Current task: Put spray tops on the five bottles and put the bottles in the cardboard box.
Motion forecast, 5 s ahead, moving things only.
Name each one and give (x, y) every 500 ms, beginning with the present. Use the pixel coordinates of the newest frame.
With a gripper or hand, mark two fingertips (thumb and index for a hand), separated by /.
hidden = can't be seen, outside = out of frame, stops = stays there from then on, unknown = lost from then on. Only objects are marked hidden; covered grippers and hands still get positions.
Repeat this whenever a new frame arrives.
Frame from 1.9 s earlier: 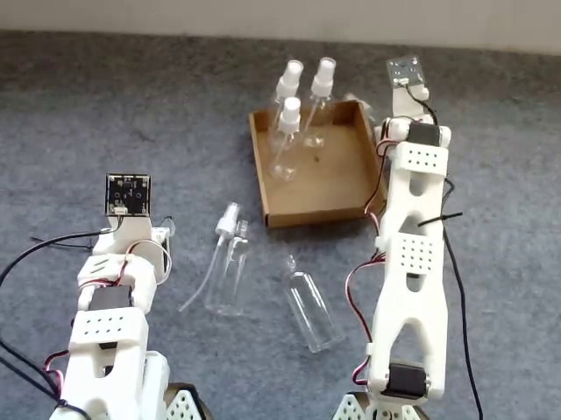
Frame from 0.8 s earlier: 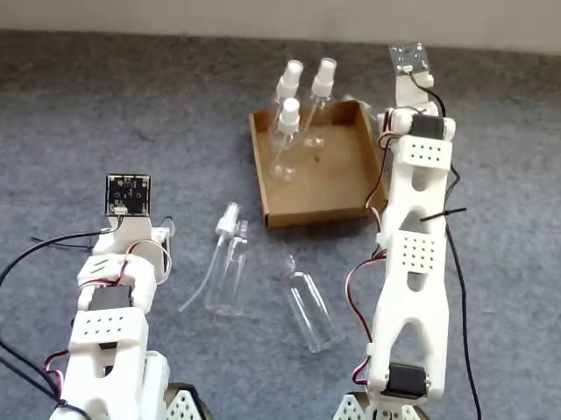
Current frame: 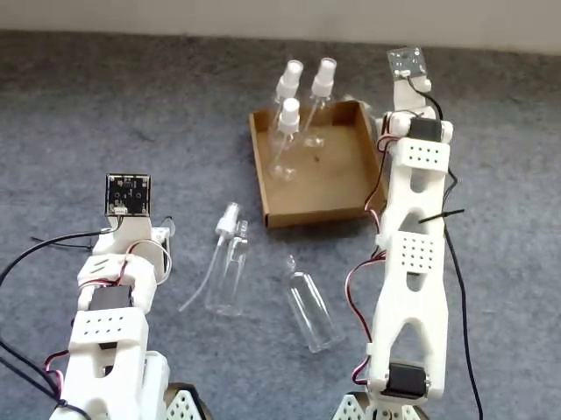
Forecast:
white spray top with tube: (373, 119) (373, 119) (377, 117) (378, 118) (379, 118) (387, 117) (404, 115) (410, 114) stops
right gripper: (387, 135)/(403, 133) (387, 135)/(402, 133) (387, 135)/(394, 134) (398, 136)/(403, 135) (400, 136)/(405, 136) (401, 138)/(407, 137) (409, 139)/(415, 139) (416, 118)/(426, 119) (414, 83)/(428, 87) (408, 96)/(424, 98) (407, 97)/(421, 99)

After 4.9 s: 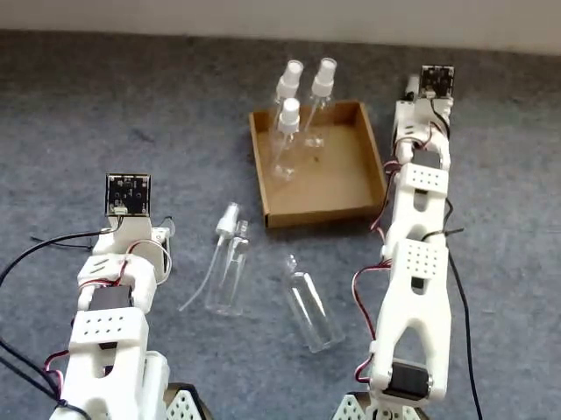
right gripper: (408, 94)/(422, 97) (403, 105)/(414, 107) (406, 117)/(415, 118) (407, 125)/(419, 126) (408, 102)/(423, 105) (399, 99)/(416, 102) (398, 99)/(410, 101) (405, 113)/(414, 115) (412, 125)/(422, 126) (422, 109)/(438, 111) (403, 96)/(420, 100)

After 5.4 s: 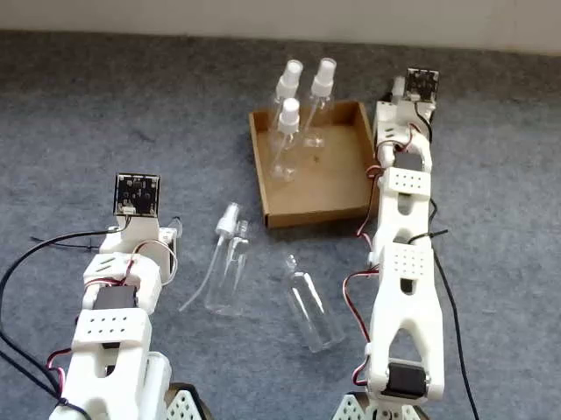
white spray top with tube: (392, 113) (384, 111) (377, 110) (377, 110) (377, 110) (377, 110) (377, 110) (378, 110) (379, 110) (381, 109) (389, 110)
right gripper: (387, 94)/(404, 97) (389, 108)/(407, 110) (390, 116)/(407, 117) (385, 99)/(403, 103) (382, 93)/(400, 99) (396, 103)/(414, 109) (419, 101)/(434, 108) (406, 98)/(421, 104) (393, 94)/(408, 101) (386, 93)/(401, 99) (403, 101)/(419, 105)

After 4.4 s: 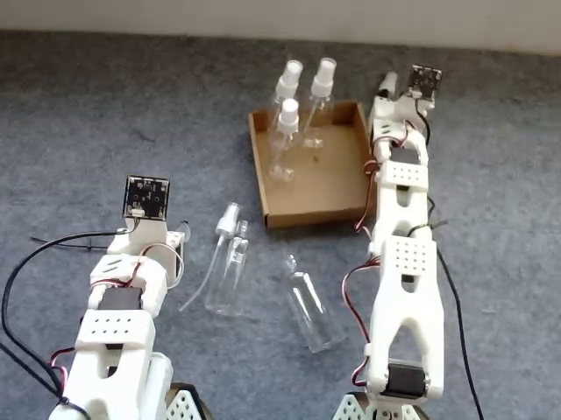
white spray top with tube: (380, 109) (387, 110) (395, 110) (403, 110) (403, 110) (403, 110) (399, 110) (379, 108) (372, 108) stops
left gripper: (160, 234)/(169, 234) (160, 234)/(169, 234) (160, 234)/(169, 234) (160, 234)/(169, 234) (160, 240)/(169, 240) (160, 244)/(168, 244) (160, 246)/(168, 246) (160, 248)/(169, 248) (160, 249)/(169, 249) (141, 244)/(150, 244) (149, 256)/(158, 257)
right gripper: (382, 92)/(398, 98) (400, 100)/(415, 104) (417, 108)/(432, 110) (435, 115)/(450, 116) (409, 102)/(425, 102) (391, 92)/(408, 92) (400, 96)/(417, 99) (403, 103)/(414, 105) (411, 127)/(421, 128) (438, 112)/(448, 114) (411, 178)/(420, 178)

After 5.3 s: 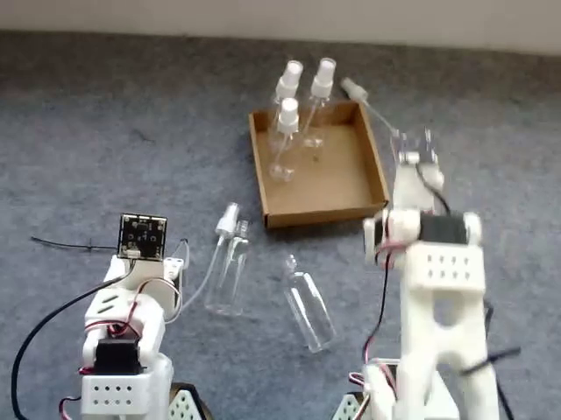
white spray top with tube: (371, 108) (371, 108) (371, 108) (371, 108) (371, 108) (371, 110) (371, 116) (379, 122) (409, 194) (428, 283) (428, 283)
left gripper: (158, 267)/(167, 268) (165, 298)/(174, 299) stops
right gripper: (386, 231)/(394, 231) (370, 280)/(379, 278) (373, 280)/(383, 278) (375, 278)/(385, 277) (372, 297)/(381, 296) stops
human hand: outside outside outside (496, 334)/(487, 306) (413, 204)/(410, 169) (400, 197)/(398, 165) (407, 214)/(413, 189) (397, 190)/(406, 162) outside outside outside

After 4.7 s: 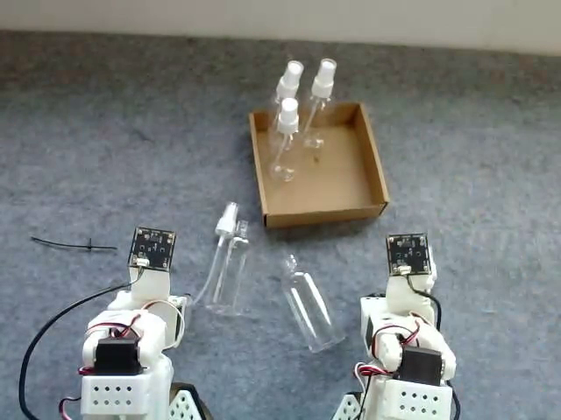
right gripper: (372, 297)/(381, 296) (372, 297)/(381, 296) (372, 297)/(381, 296) (372, 297)/(381, 296) (372, 297)/(381, 296) (366, 297)/(376, 295) (359, 297)/(369, 295) (395, 289)/(405, 286) (417, 270)/(427, 269) (417, 259)/(426, 257) (395, 253)/(404, 251)

